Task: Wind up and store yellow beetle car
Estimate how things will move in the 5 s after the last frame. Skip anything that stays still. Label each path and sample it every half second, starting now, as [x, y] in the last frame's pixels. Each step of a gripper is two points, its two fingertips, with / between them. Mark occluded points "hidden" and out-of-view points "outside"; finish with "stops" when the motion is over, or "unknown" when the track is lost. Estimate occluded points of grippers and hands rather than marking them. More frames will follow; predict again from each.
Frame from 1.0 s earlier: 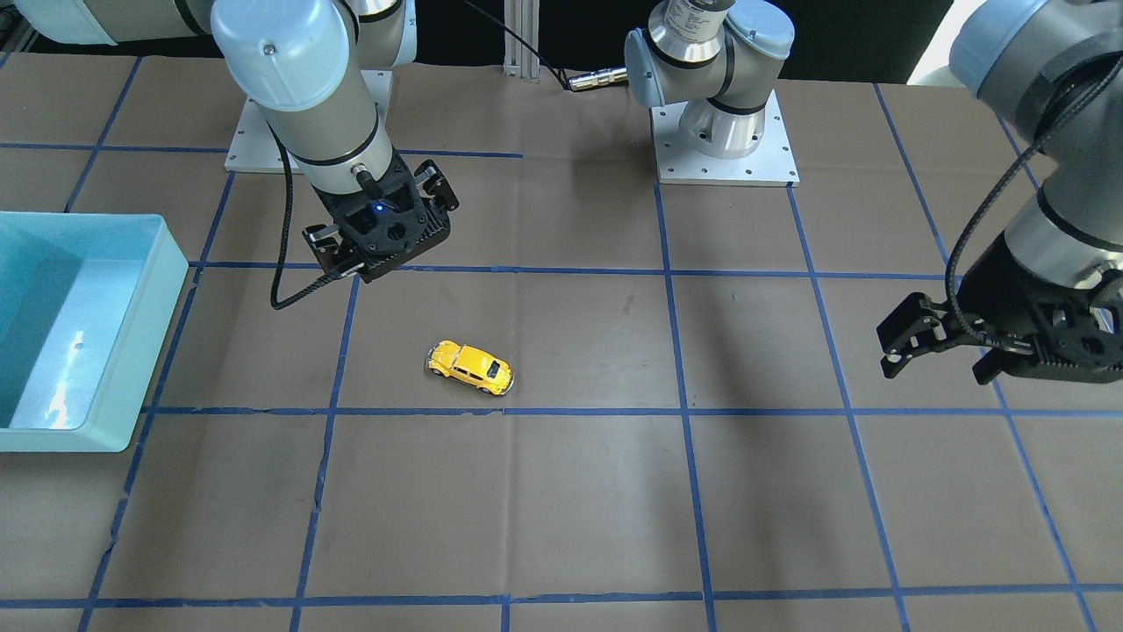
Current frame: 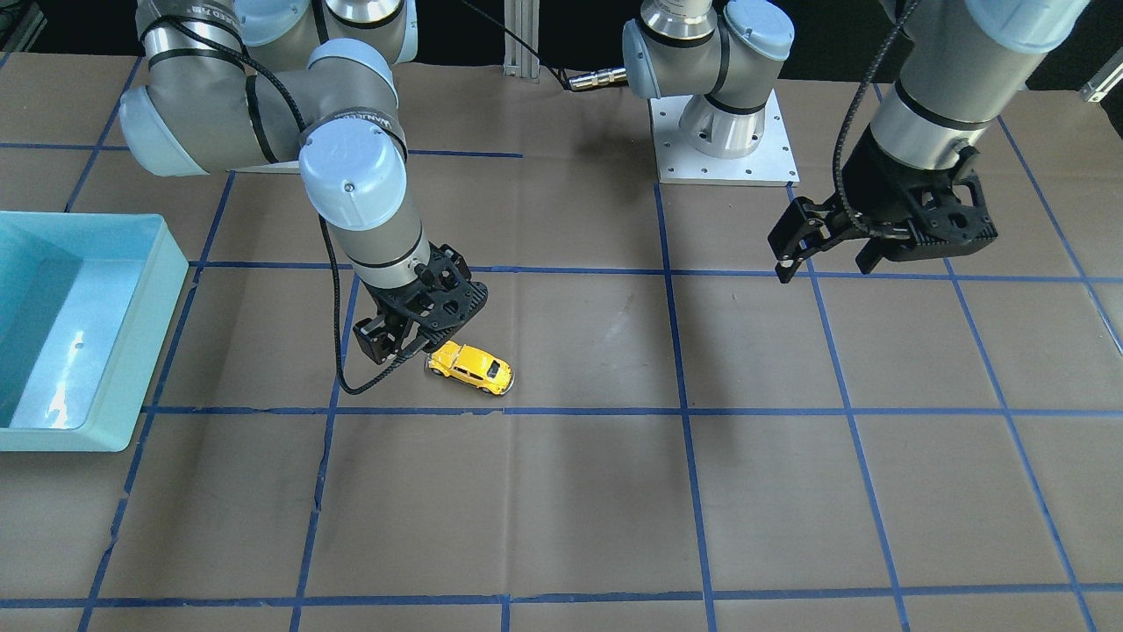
robot's left gripper: [857, 270]/[783, 278] [812, 257]/[735, 258] stops
robot's right gripper: [451, 304]/[402, 351] [476, 319]/[432, 366] [476, 324]/[435, 370] [483, 330]/[444, 374] [492, 337]/[453, 382] [490, 335]/[452, 378] [489, 338]/[455, 378] [489, 339]/[455, 379] [485, 346]/[460, 375] [480, 350]/[459, 374] [459, 324]/[436, 348]

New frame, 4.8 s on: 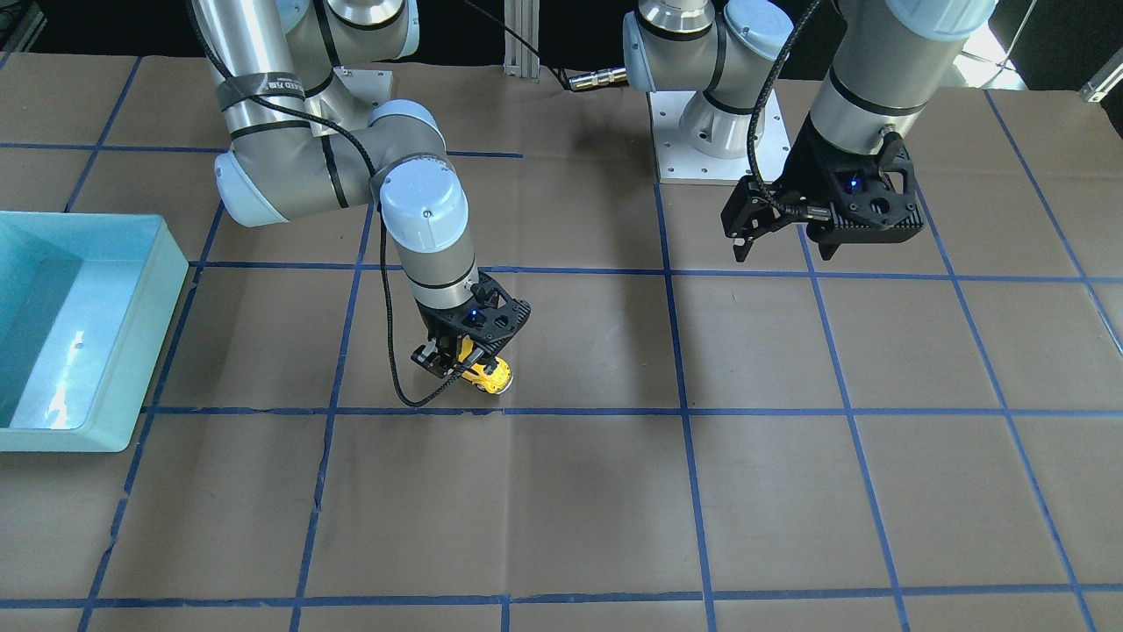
yellow beetle toy car: [475, 365] [429, 351] [372, 337] [206, 313] [100, 295] [58, 302] [53, 314] [74, 327] [82, 332] stops
robot's right gripper: [472, 340]/[450, 363] [443, 315]/[420, 339] [360, 314]/[335, 341] [221, 294]/[188, 319] [112, 277]/[72, 291] [80, 288]/[42, 294] [63, 307]/[27, 310] [81, 317]/[46, 320] [93, 315]/[34, 320] [49, 293]/outside [126, 282]/[46, 276]

